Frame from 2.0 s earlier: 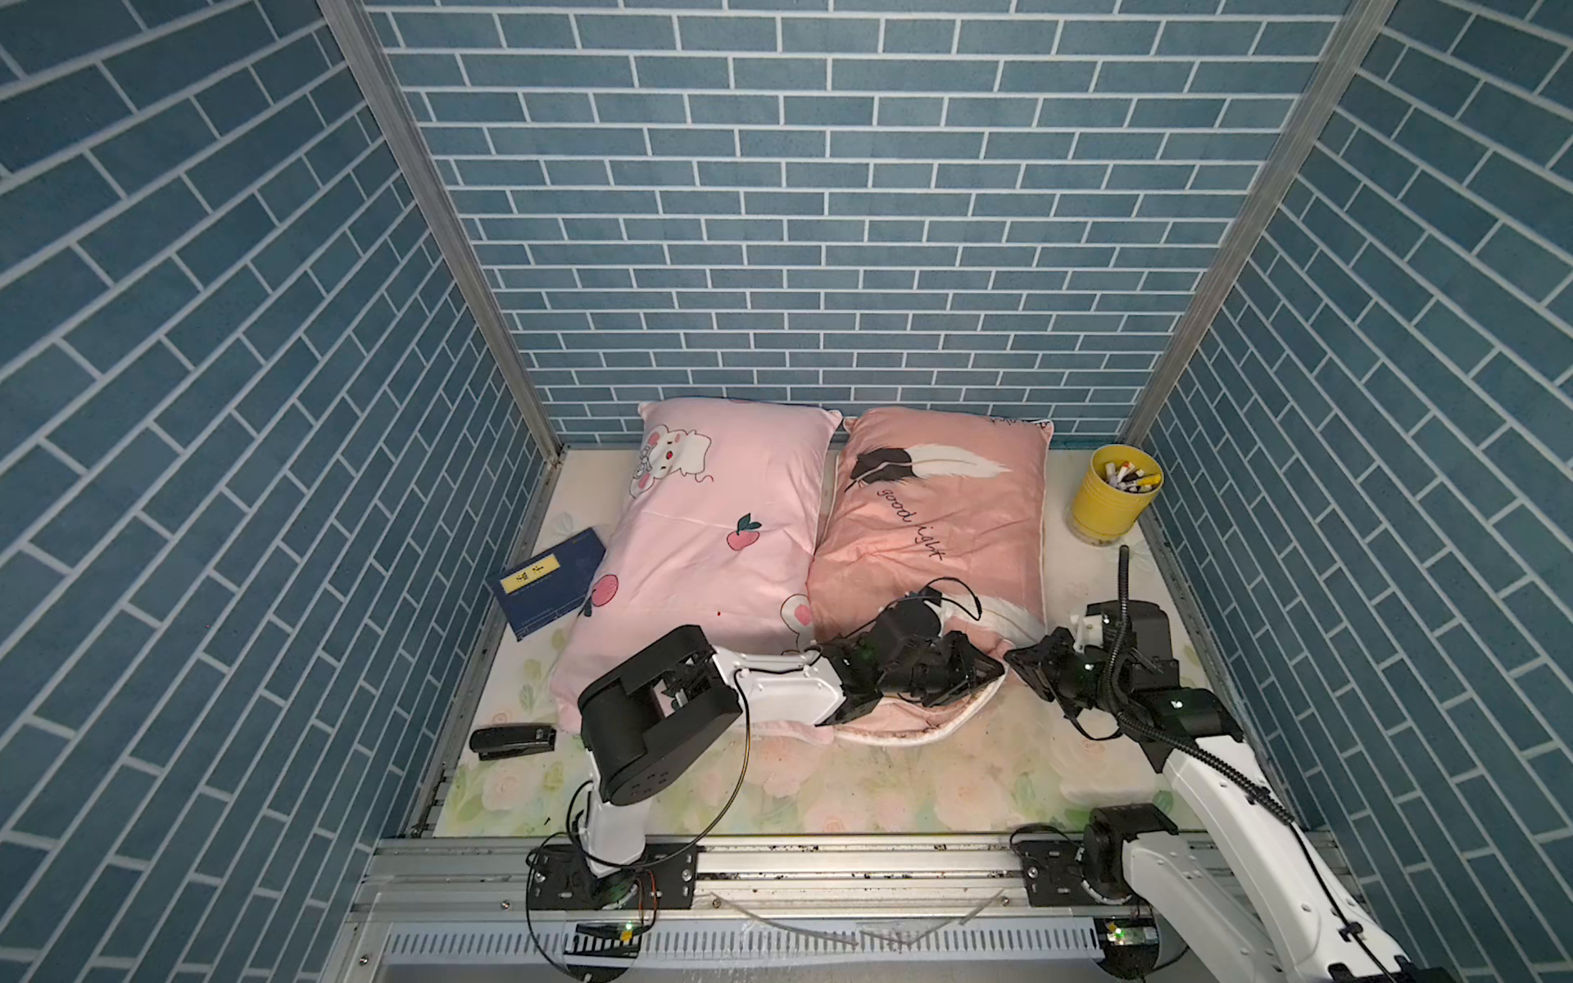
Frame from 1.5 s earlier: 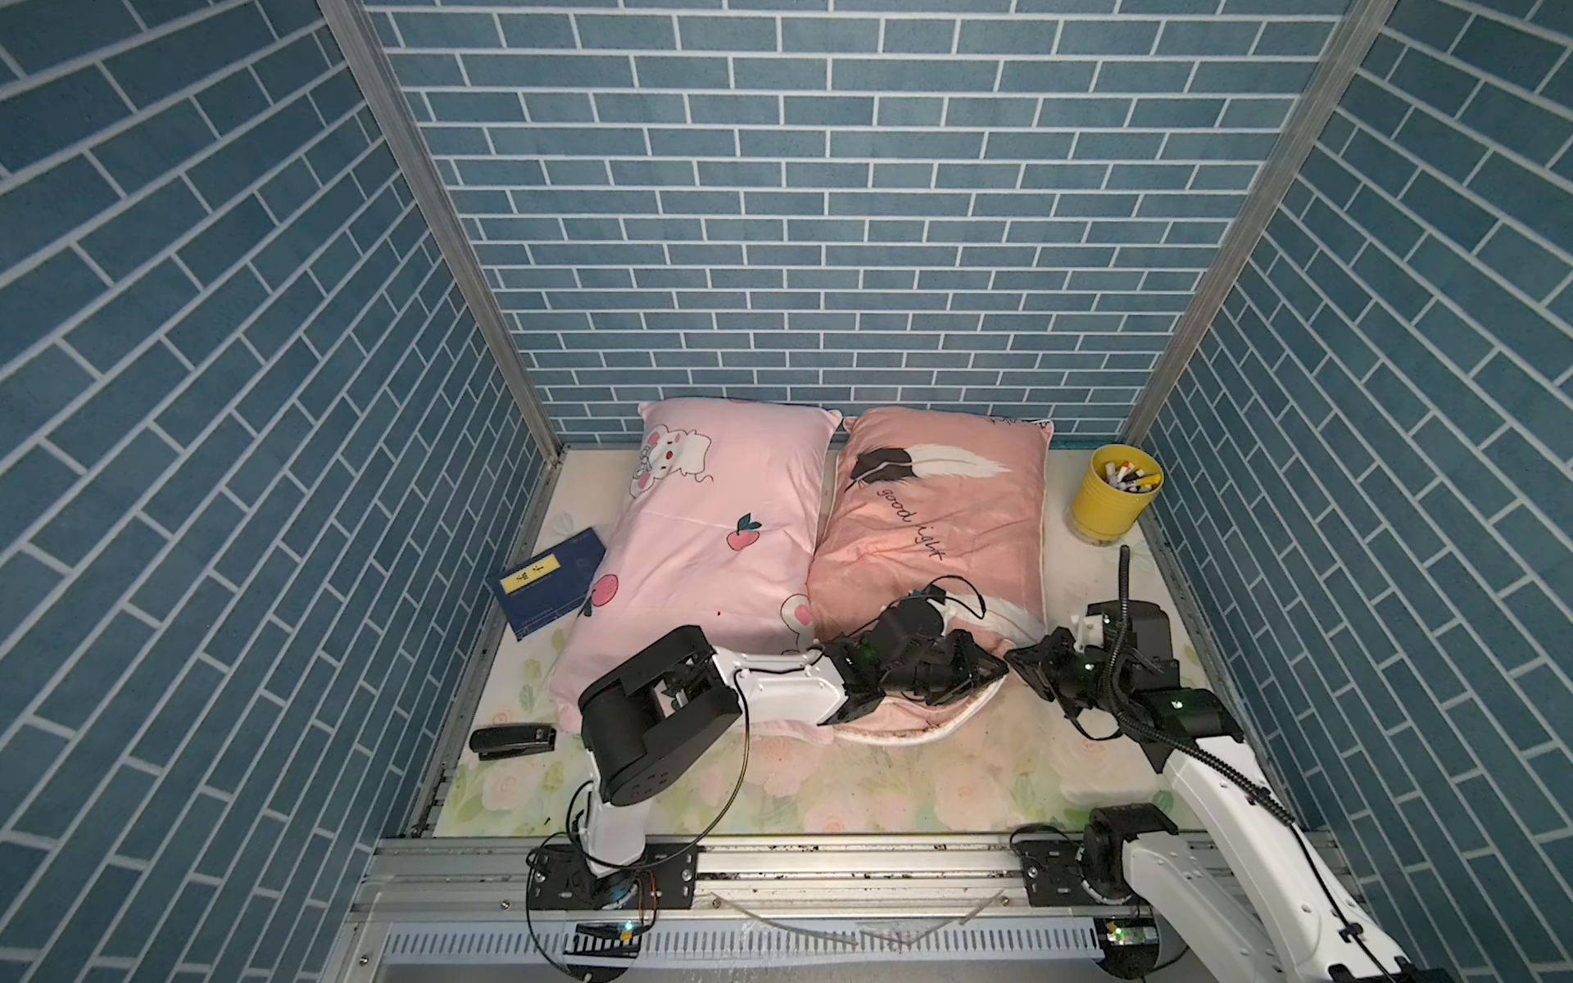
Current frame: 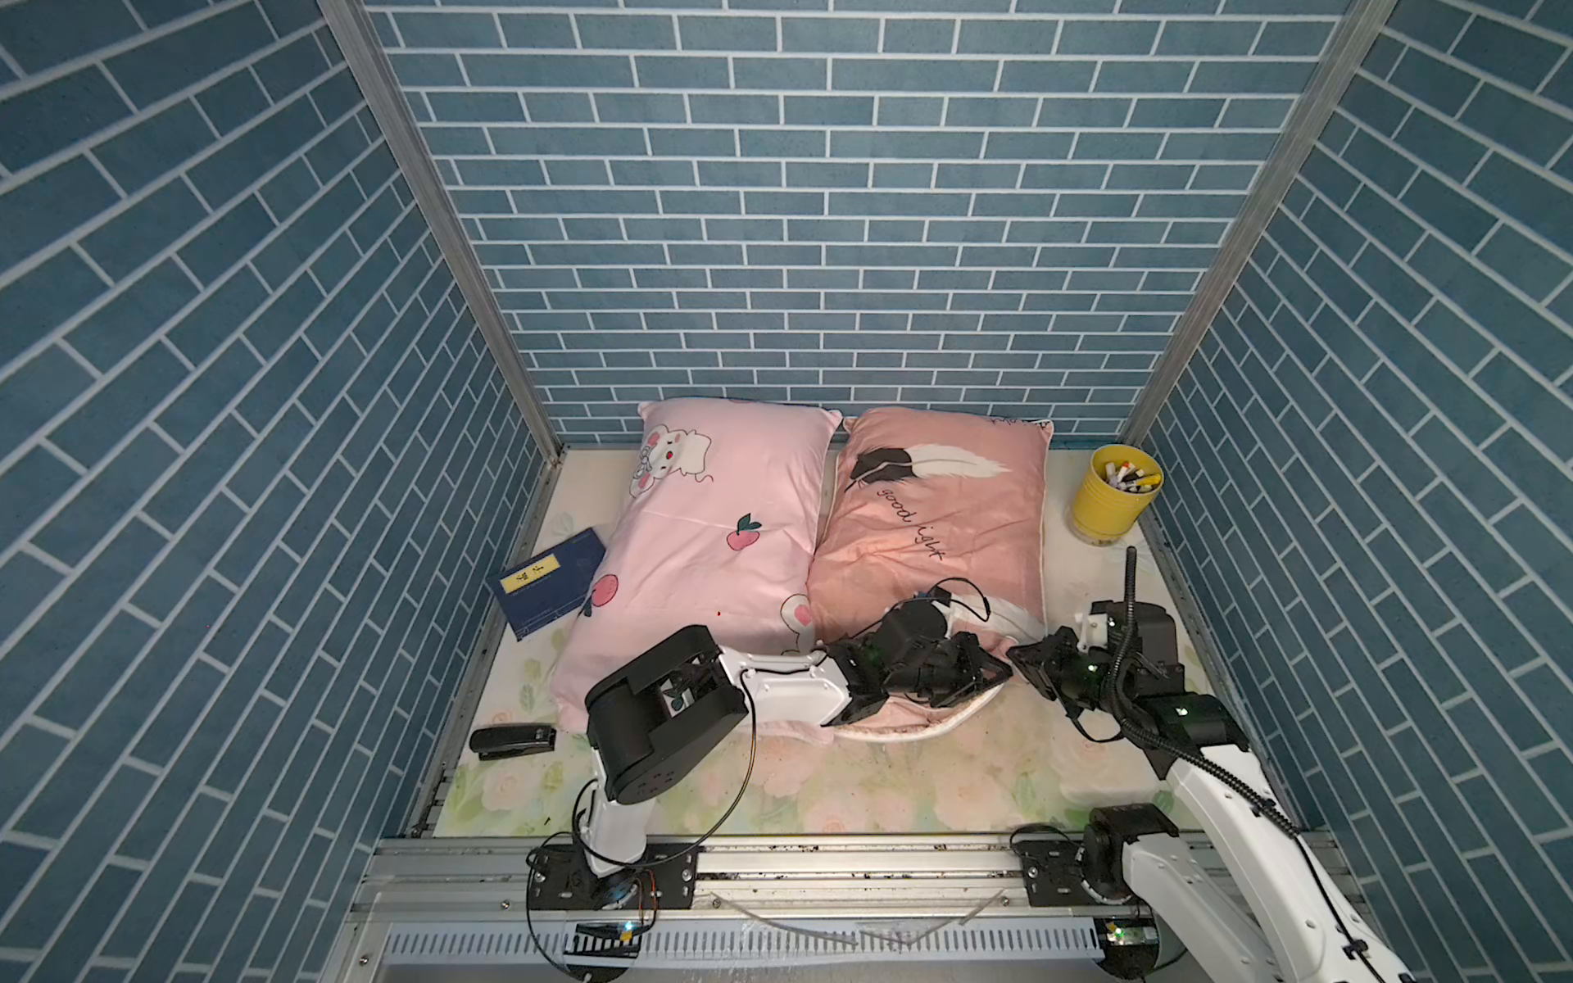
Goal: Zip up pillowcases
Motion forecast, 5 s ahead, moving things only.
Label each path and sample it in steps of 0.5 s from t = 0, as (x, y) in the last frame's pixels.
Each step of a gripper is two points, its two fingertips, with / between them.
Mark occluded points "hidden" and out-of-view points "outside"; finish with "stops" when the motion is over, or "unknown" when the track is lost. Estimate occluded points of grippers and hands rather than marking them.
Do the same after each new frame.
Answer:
robot's left gripper: (1009, 675)/(1012, 674) (1012, 676)/(1012, 676) (1012, 688)/(1013, 688) (1002, 706)/(1002, 706) (984, 721)/(985, 721) (973, 732)/(973, 732) (964, 739)/(965, 739) (954, 741)/(954, 741) (933, 753)/(934, 753) (925, 737)/(942, 737) (923, 674)/(941, 670)
robot's right gripper: (1009, 651)/(1010, 652) (1012, 656)/(1012, 657) (1022, 663)/(1023, 663) (1036, 667)/(1036, 668) (1048, 675)/(1049, 676) (1068, 679)/(1069, 680) (1081, 679)/(1082, 680) (1089, 665)/(1089, 666) (1101, 650)/(1102, 651) (1068, 641)/(1095, 663) (1046, 669)/(1085, 700)

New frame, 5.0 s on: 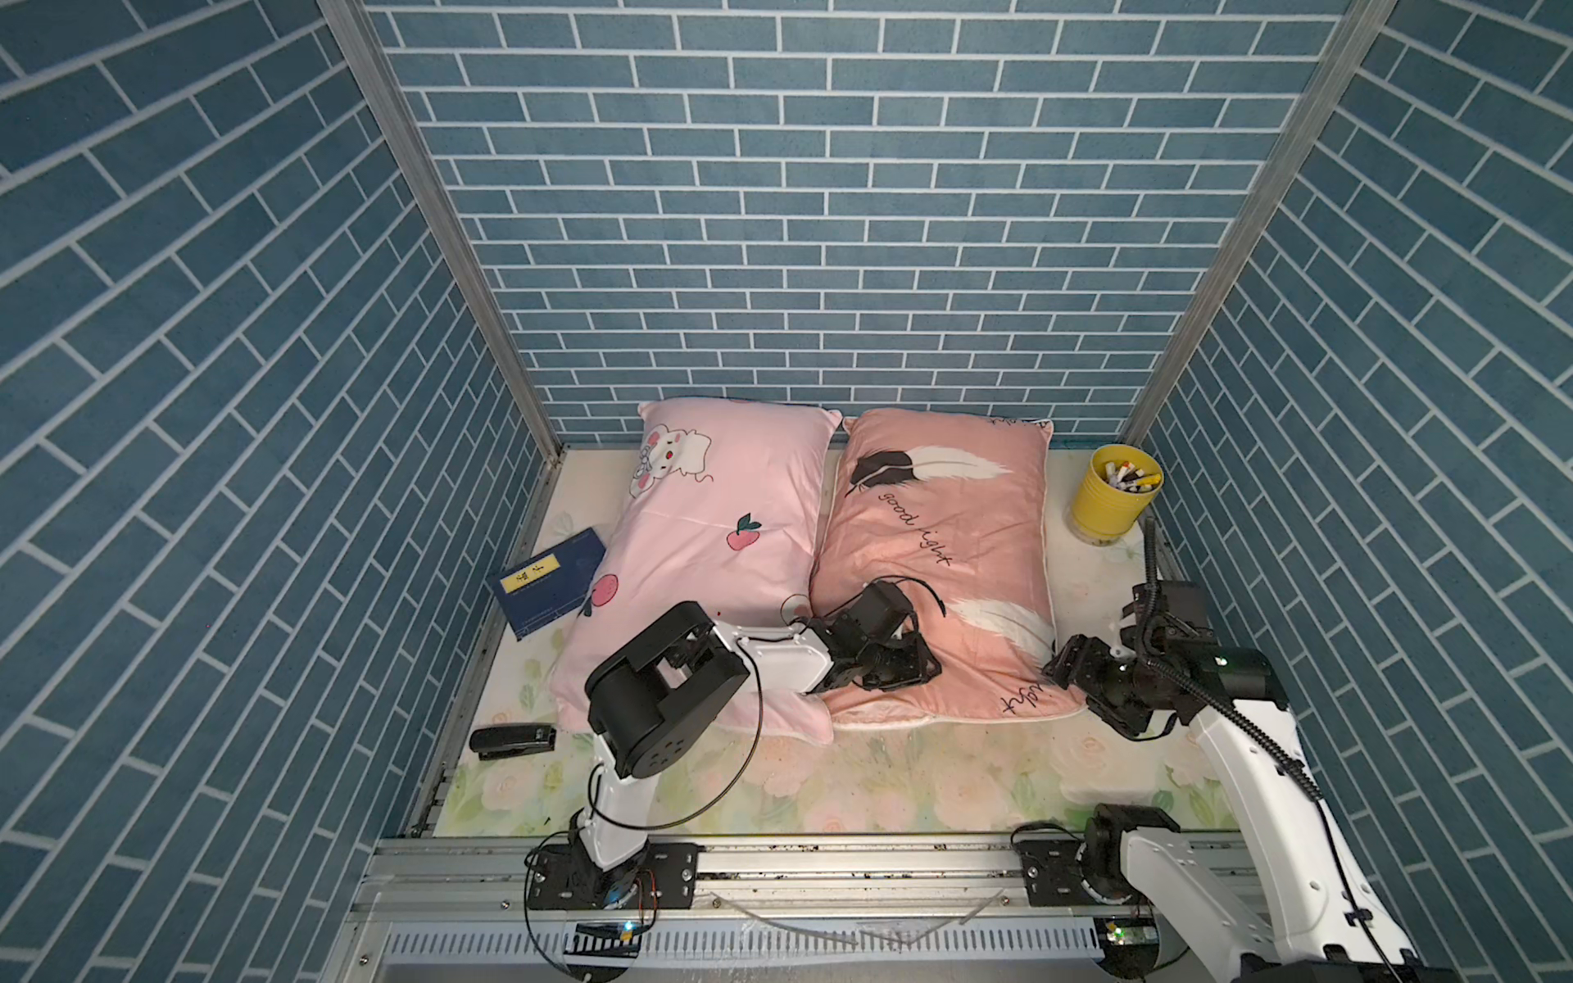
robot's left gripper: (923, 674)/(941, 670) (925, 662)/(940, 658) (922, 659)/(934, 656) (920, 659)/(932, 655) (916, 653)/(926, 650) (902, 647)/(913, 643) (919, 688)/(930, 685) (917, 698)/(934, 695) stops
robot's right gripper: (1046, 669)/(1085, 700) (1008, 672)/(1042, 709) (1004, 660)/(1020, 668) (959, 671)/(994, 673) (946, 685)/(980, 686) (966, 690)/(967, 690) stops

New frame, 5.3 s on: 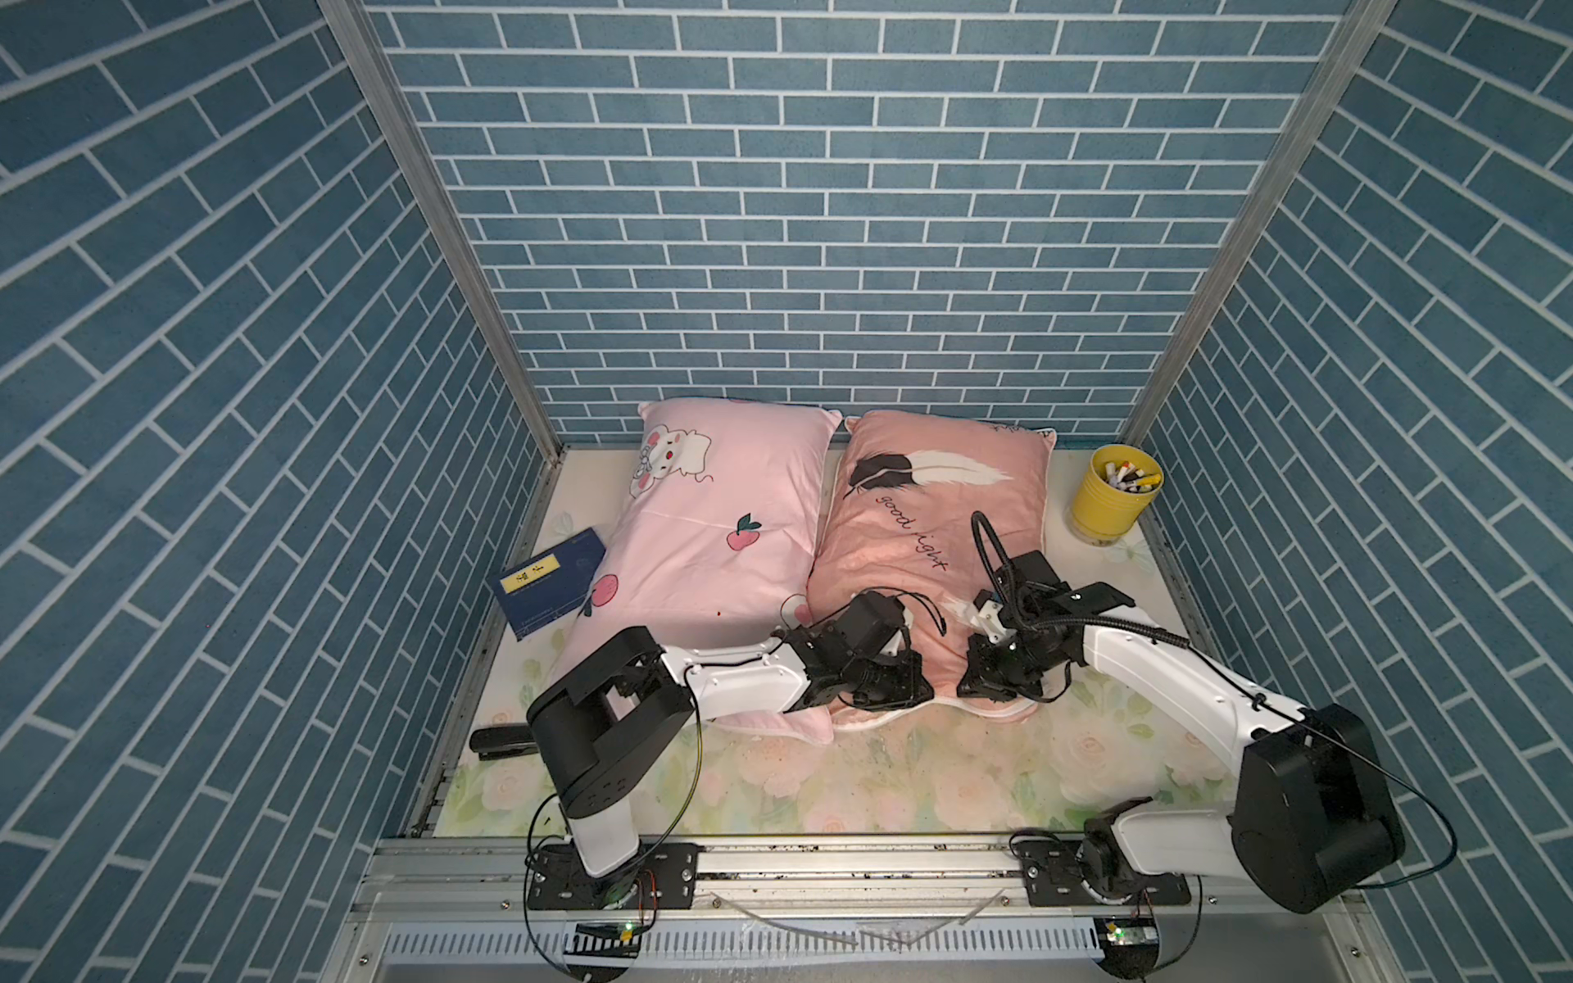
robot's left gripper: (931, 696)/(934, 695) (930, 700)/(939, 698) (931, 703)/(940, 702) (934, 704)/(936, 704) (930, 708)/(930, 708) (895, 732)/(896, 732) (862, 748)/(863, 748) (843, 668)/(882, 673) (705, 598)/(749, 589) (732, 607)/(772, 598) (618, 573)/(684, 556)
robot's right gripper: (958, 691)/(958, 691) (958, 691)/(959, 691) (958, 691)/(959, 691) (959, 692)/(960, 692) (971, 693)/(972, 693) (990, 691)/(991, 692) (1002, 686)/(1002, 686) (994, 600)/(1040, 608) (1005, 567)/(1049, 581) (977, 572)/(1015, 586) (1018, 560)/(1077, 569)

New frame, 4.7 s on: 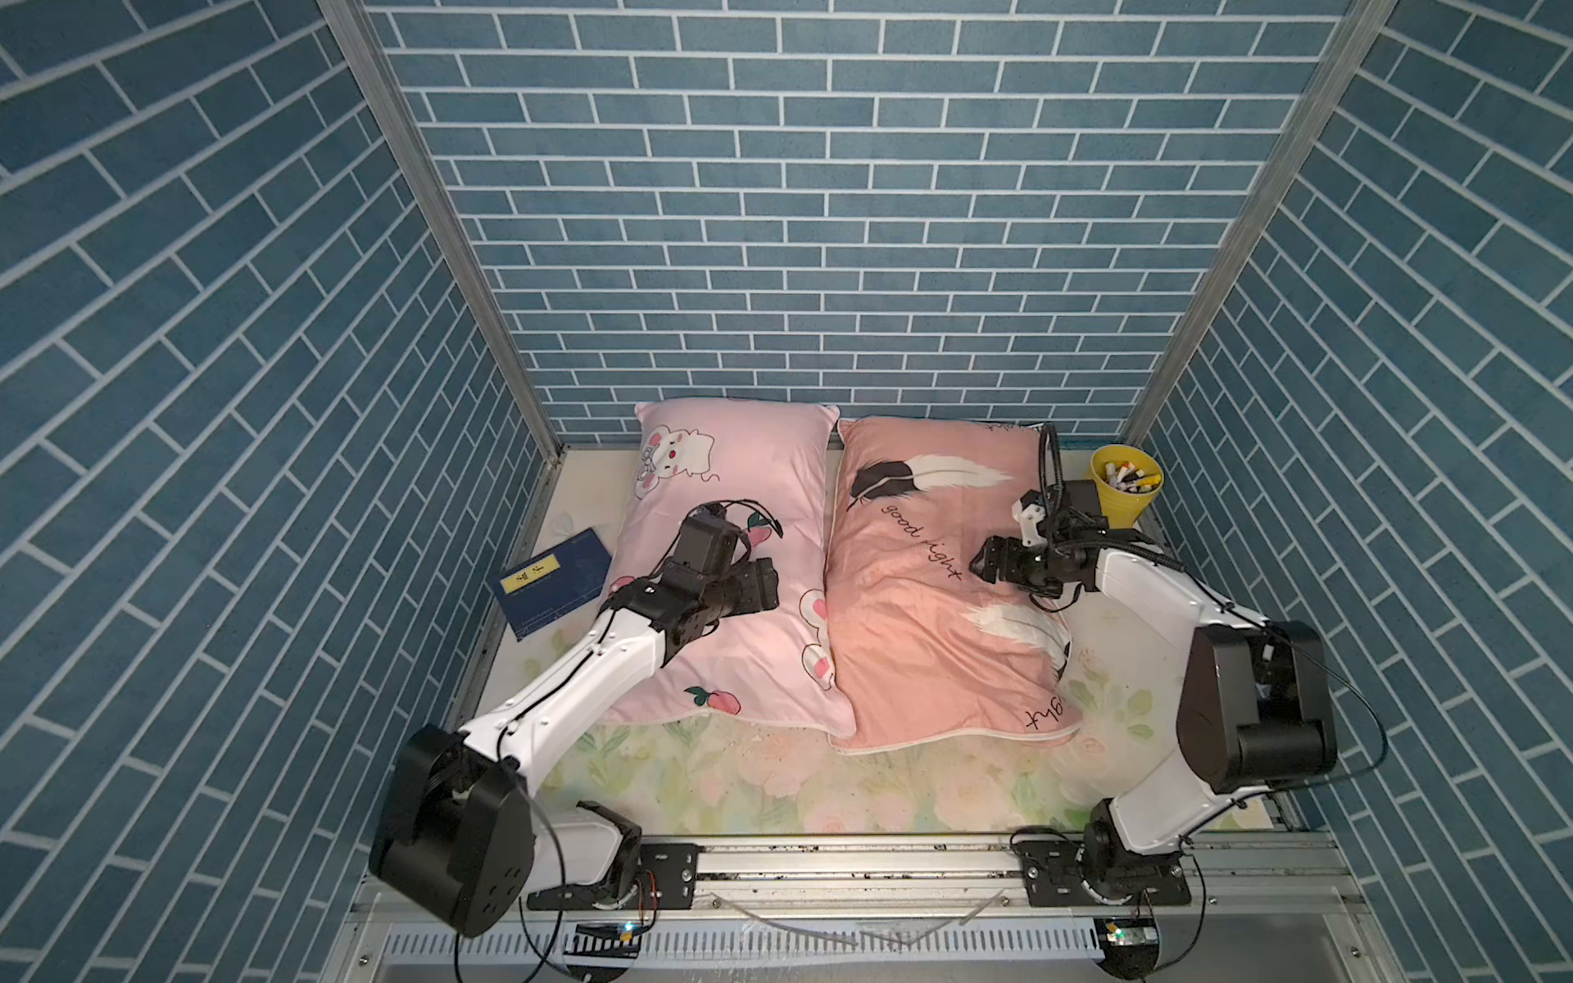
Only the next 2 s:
robot's left gripper: (724, 585)/(776, 578) (587, 607)/(652, 591) (593, 577)/(655, 568) stops
robot's right gripper: (973, 564)/(1014, 576) (1036, 588)/(1097, 595) (1056, 568)/(1118, 578) stops

